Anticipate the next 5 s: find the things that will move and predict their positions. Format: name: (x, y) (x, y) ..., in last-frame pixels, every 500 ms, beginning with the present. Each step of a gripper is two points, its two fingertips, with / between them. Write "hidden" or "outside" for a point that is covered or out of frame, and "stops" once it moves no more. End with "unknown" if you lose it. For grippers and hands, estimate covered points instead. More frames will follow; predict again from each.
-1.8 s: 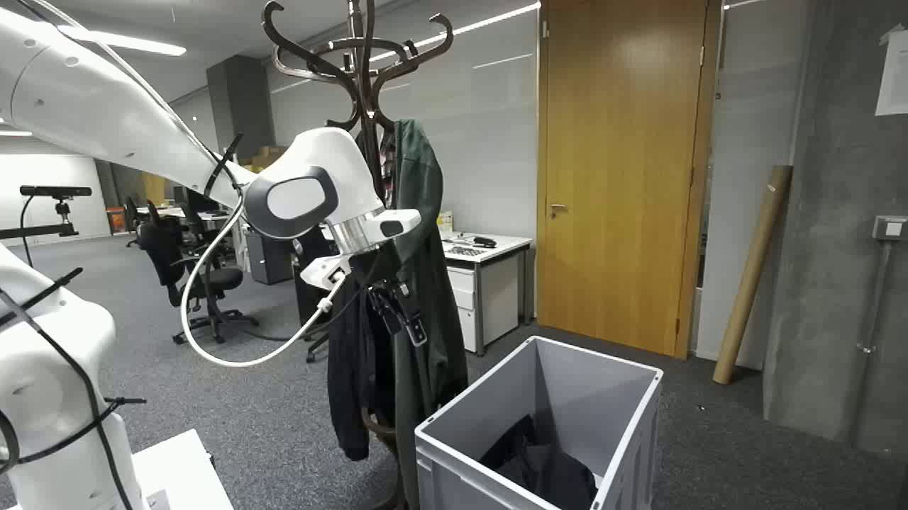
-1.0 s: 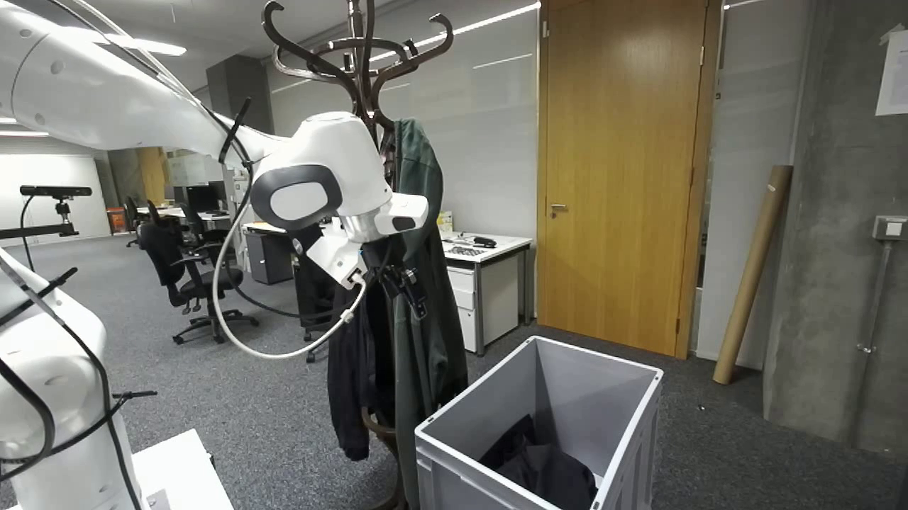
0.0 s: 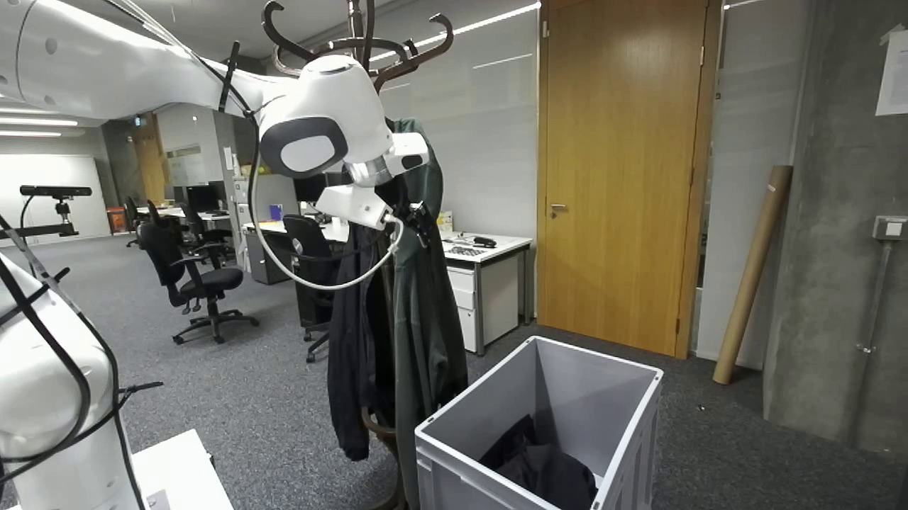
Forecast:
gripper: (427, 244)/(394, 234) (424, 228)/(390, 216) (413, 180)/(377, 167) (387, 127)/(349, 115) (394, 114)/(356, 103) (394, 114)/(356, 103) (394, 116)/(356, 104) (399, 114)/(361, 102) (396, 100)/(357, 89) stops

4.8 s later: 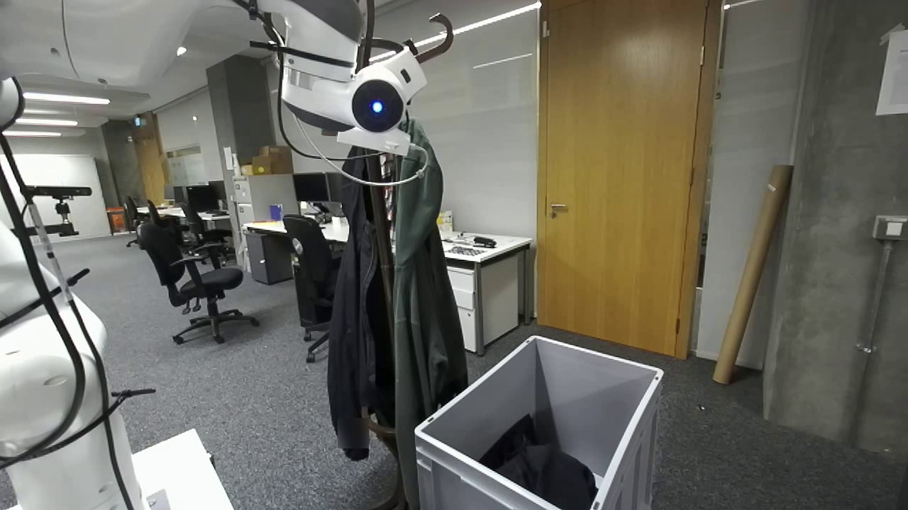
gripper: (397, 93)/(357, 83) (397, 91)/(358, 81) (401, 88)/(362, 78) (399, 82)/(361, 74) (401, 69)/(362, 63) (403, 70)/(364, 63) (404, 69)/(365, 62) (400, 75)/(362, 61) (393, 77)/(358, 60) (379, 77)/(345, 60) (376, 79)/(342, 62)

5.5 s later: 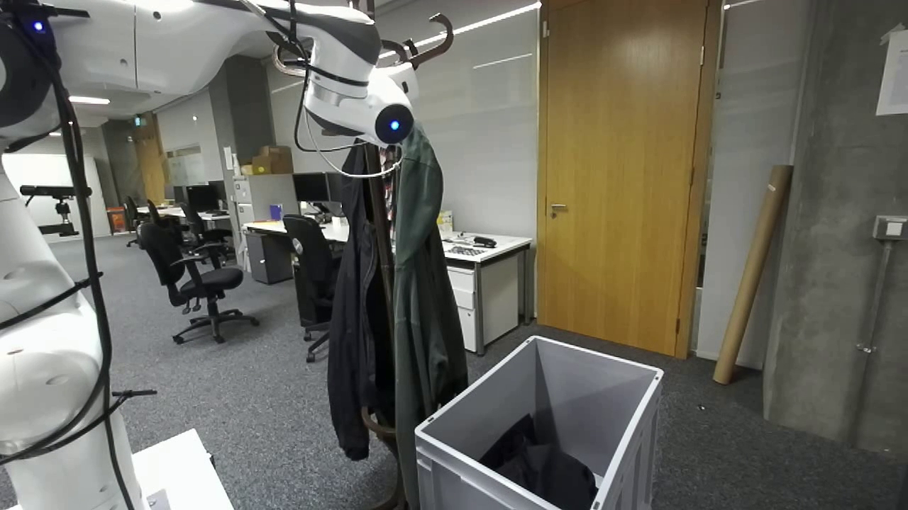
gripper: (377, 82)/(343, 65) (382, 100)/(350, 82) (383, 104)/(352, 86) (381, 103)/(350, 86) (377, 104)/(346, 87) (374, 105)/(343, 88) (374, 105)/(343, 88) (374, 105)/(343, 88) (375, 105)/(343, 88) (377, 101)/(344, 86) (376, 92)/(343, 79)

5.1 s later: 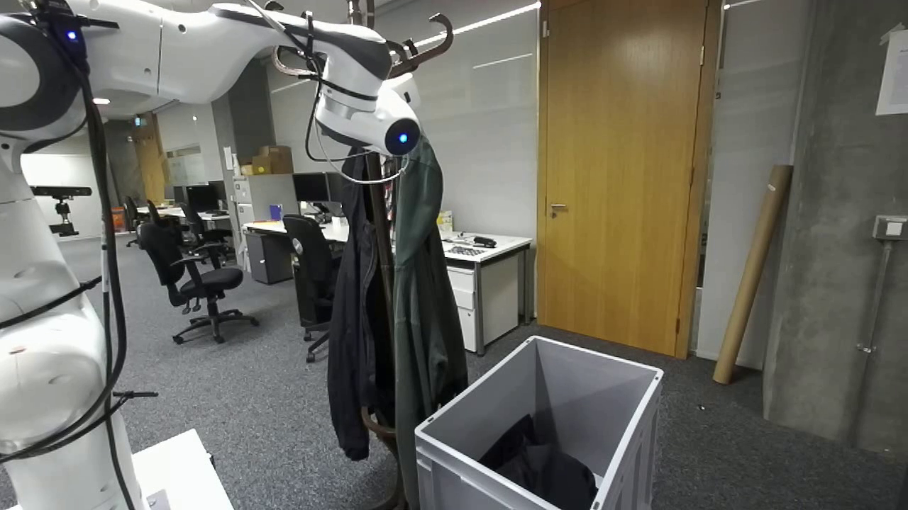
gripper: (376, 91)/(343, 78) (370, 79)/(334, 68) (364, 69)/(327, 61) (365, 71)/(328, 63) (365, 71)/(328, 63) (365, 71)/(328, 63) (358, 60)/(321, 58) (358, 37)/(321, 44) (373, 27)/(336, 37) (381, 25)/(347, 37) (380, 25)/(349, 39)

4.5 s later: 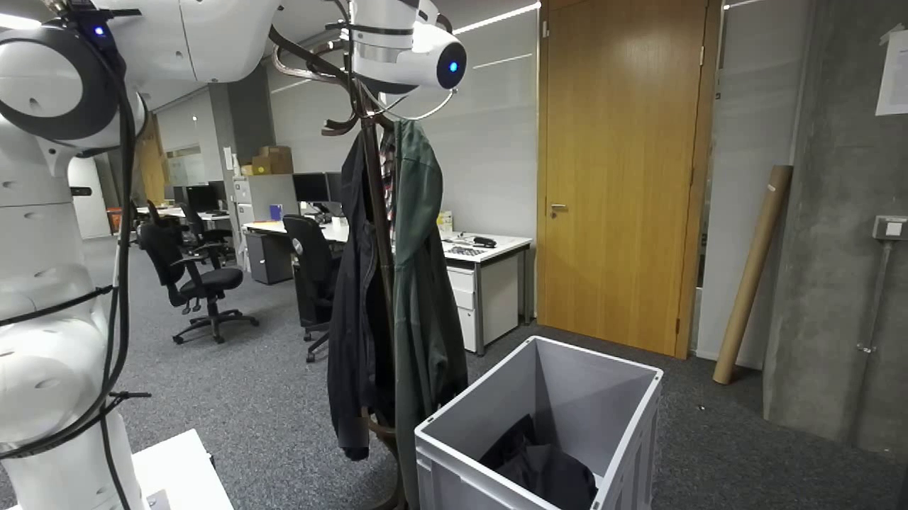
green hoodie: (424, 306) (424, 306) (424, 306) (423, 306) (422, 306) (420, 307) (418, 308) (412, 310) (406, 309) stops
black jacket: (357, 300) (357, 300) (357, 300) (357, 300) (359, 300) (366, 299) (378, 296) (392, 292) (402, 288) (410, 285) (413, 285)
plaid shirt: (397, 232) (397, 232) (397, 232) (397, 232) (400, 232) (408, 232) (419, 232) (427, 233) (432, 235) stops
gripper: (381, 25)/(346, 37) (380, 26)/(349, 39) (368, 15)/(338, 29) (360, 6)/(330, 20) outside/(318, 8) outside/(300, 4) outside/(279, 5) (295, 6)/(258, 13) (275, 16)/(238, 22) (267, 25)/(231, 29) (271, 24)/(235, 29)

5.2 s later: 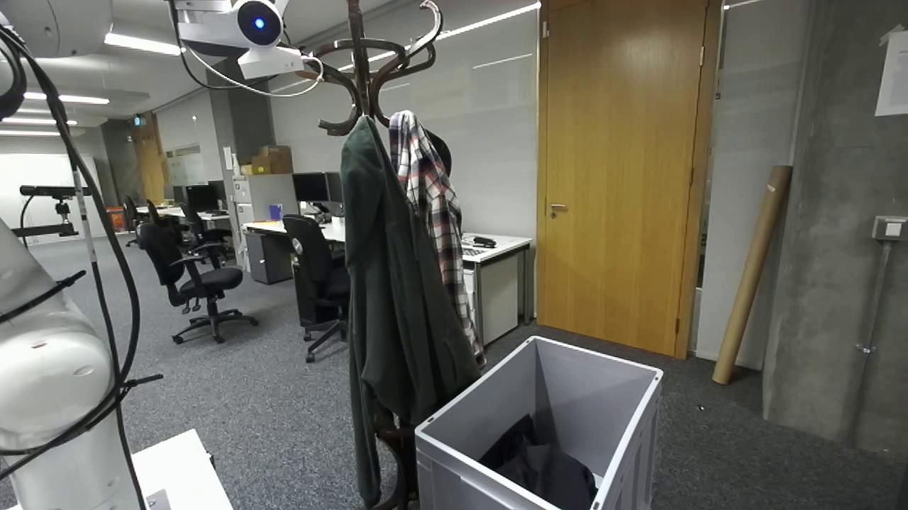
gripper: (272, 25)/(236, 29) (270, 31)/(235, 35) (269, 37)/(235, 40) (269, 33)/(235, 39) (271, 32)/(238, 41) (277, 28)/(245, 39) (284, 26)/(252, 37) (285, 24)/(254, 39) (280, 22)/(252, 40) (281, 24)/(254, 44) (284, 30)/(257, 51)

